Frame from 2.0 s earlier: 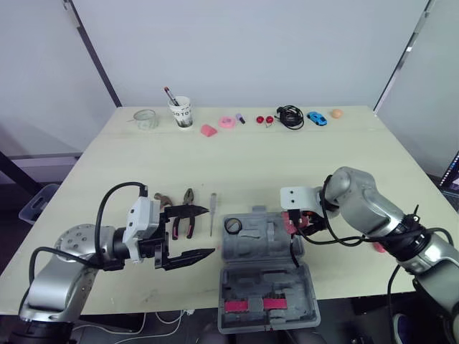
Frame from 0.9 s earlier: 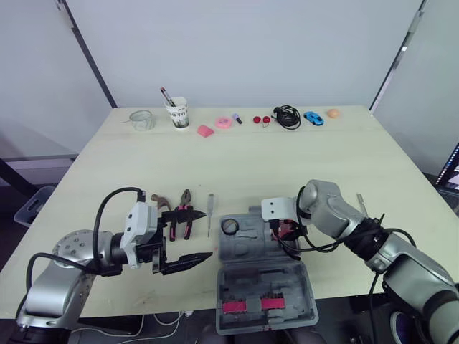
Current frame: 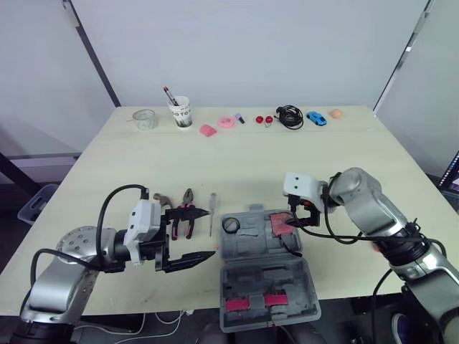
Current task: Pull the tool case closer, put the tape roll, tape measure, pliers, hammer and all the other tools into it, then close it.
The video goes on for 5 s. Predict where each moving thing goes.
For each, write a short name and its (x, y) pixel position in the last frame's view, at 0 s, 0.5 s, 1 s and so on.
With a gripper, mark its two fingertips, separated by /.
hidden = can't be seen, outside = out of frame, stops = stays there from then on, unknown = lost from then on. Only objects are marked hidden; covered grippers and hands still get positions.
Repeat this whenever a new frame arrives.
left gripper: (210, 212)/(216, 252) (210, 213)/(216, 252) (210, 211)/(216, 251) (210, 211)/(216, 250) (212, 212)/(219, 249) (177, 222)/(193, 249) (134, 235)/(159, 248) (99, 260)/(130, 267) (126, 236)/(154, 242) (147, 224)/(172, 228) (167, 216)/(189, 216)
right gripper: (285, 222)/(288, 201) (274, 216)/(278, 200) (275, 225)/(280, 211) (274, 230)/(279, 217) (277, 229)/(282, 214) (318, 237)/(329, 224) (367, 249)/(386, 238) (394, 268)/(421, 257) (373, 254)/(395, 237) (349, 243)/(367, 221) (326, 234)/(339, 207)

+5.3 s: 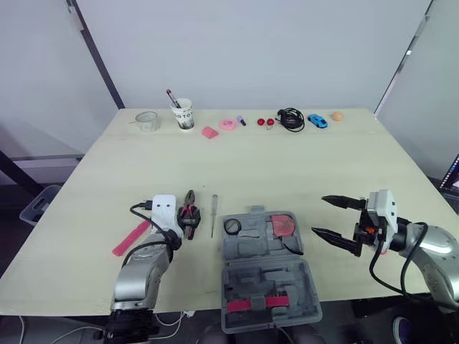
pink and black pliers: (186, 216) (187, 216) (188, 216) (189, 217) (188, 216) (206, 206) (226, 203) (237, 209) (247, 214) (265, 212) (286, 205)
left gripper: (179, 211)/(199, 209) (181, 210)/(198, 209) (183, 210)/(197, 209) (184, 212)/(198, 211) (184, 211)/(198, 213) (207, 201)/(217, 210) (230, 198)/(236, 211) (242, 202)/(247, 217) (255, 206)/(257, 223) (247, 208)/(249, 228) (225, 207)/(227, 233)
right gripper: (311, 228)/(321, 198) (308, 228)/(318, 198) (305, 229)/(315, 198) (303, 230)/(313, 199) (303, 232)/(312, 201) (297, 231)/(306, 200) (288, 228)/(295, 202) (278, 226)/(283, 205) (268, 224)/(271, 209) (277, 220)/(279, 208) (297, 215)/(299, 203)

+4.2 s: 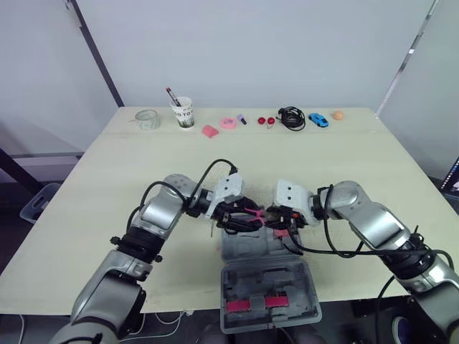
pink and black pliers: (252, 216) (273, 209) (295, 202) (322, 192) (342, 175) (299, 192) (259, 228) (255, 240) (254, 245) stops
left gripper: (260, 208)/(262, 225) (238, 207)/(240, 230) (216, 207)/(219, 235) (196, 208)/(198, 241) (190, 213)/(191, 249) (198, 215)/(194, 253) (200, 216)/(195, 254) (201, 219)/(195, 256) (201, 221)/(195, 258) (200, 221)/(194, 258) (203, 223)/(198, 260)
right gripper: (265, 224)/(266, 211) (285, 218)/(287, 206) (305, 212)/(308, 201) (331, 203)/(334, 194) (349, 188)/(352, 179) (310, 202)/(312, 192) (276, 232)/(276, 221) (271, 242)/(271, 232) (263, 243)/(263, 231) (254, 238)/(252, 220) (253, 238)/(252, 223)

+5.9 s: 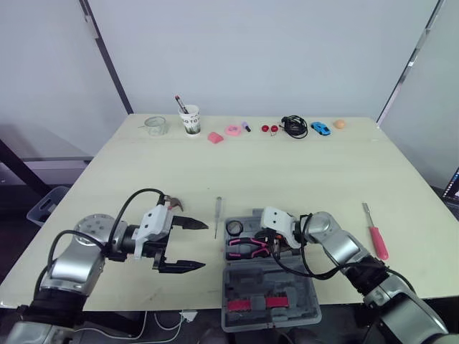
left gripper: (209, 227)/(206, 264) (173, 232)/(182, 259) (137, 237)/(158, 254) (102, 249)/(131, 260) (105, 258)/(131, 272) (163, 250)/(178, 274) (184, 259)/(193, 273) (205, 268)/(207, 273) (213, 269)/(215, 272) (223, 264)/(224, 266) (230, 256)/(231, 258)
right gripper: (255, 239)/(255, 234) (307, 238)/(313, 233) (359, 238)/(371, 232) (392, 256)/(420, 247) (395, 268)/(420, 257) (348, 257)/(364, 237) (326, 257)/(336, 245) (304, 257)/(307, 253) (297, 257)/(298, 255) (296, 257)/(297, 255) (300, 255)/(301, 253)

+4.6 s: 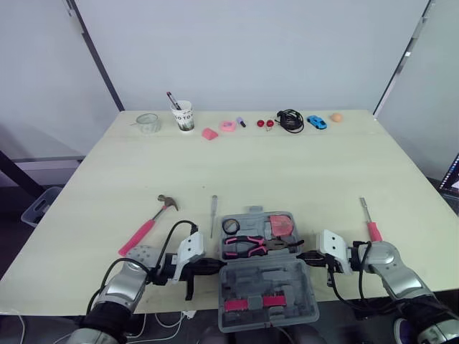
pink tape measure: (282, 225) (288, 222) (288, 215) (287, 211) (286, 208) (287, 207) (287, 207) (285, 206) stops
pink and black pliers: (254, 247) (260, 241) (260, 232) (259, 227) (259, 225) (260, 223) (260, 222) (258, 221) stops
grey tool case: (265, 271) (268, 264) (267, 253) (267, 247) (268, 245) (268, 242) (266, 241) stops
black tape roll: (231, 226) (238, 220) (239, 212) (239, 208) (239, 206) (240, 204) (241, 203) (238, 203) stops
left gripper: (225, 263)/(226, 265) (232, 254)/(232, 257) (232, 244)/(232, 246) (232, 239)/(233, 241) (233, 237)/(234, 239) (234, 234)/(234, 237) stops
right gripper: (296, 257)/(297, 255) (301, 254)/(302, 252) (298, 246)/(300, 244) (298, 241)/(299, 239) (297, 238)/(299, 236) (297, 236)/(298, 234) (297, 236)/(298, 234) (295, 235)/(296, 233) (294, 234)/(296, 231) stops

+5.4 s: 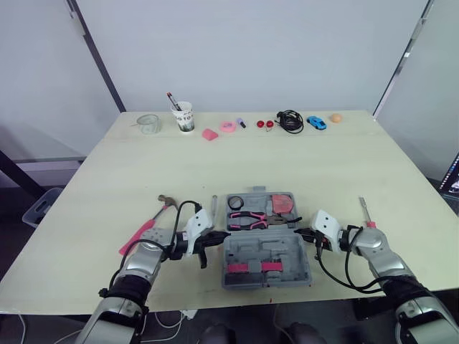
clear tester screwdriver: (214, 216) (213, 216) (213, 216) (214, 216) (214, 216) (214, 216) (216, 215) (217, 214) (215, 213) (202, 223) (185, 238)
left gripper: (230, 233)/(231, 235) (222, 234)/(223, 236) (204, 227)/(206, 229) (147, 227)/(160, 231) (95, 261)/(125, 264) (113, 241)/(145, 243) (166, 218)/(195, 219) (198, 214)/(221, 213) (210, 211)/(219, 211) (201, 222)/(206, 221) (183, 238)/(189, 238)
right gripper: (293, 231)/(295, 229) (302, 231)/(303, 229) (323, 228)/(324, 225) (370, 233)/(385, 226) (411, 267)/(440, 262) (389, 257)/(414, 242) (350, 246)/(366, 222) (336, 243)/(348, 216) (331, 243)/(344, 215) (323, 246)/(332, 216) (313, 249)/(318, 214)

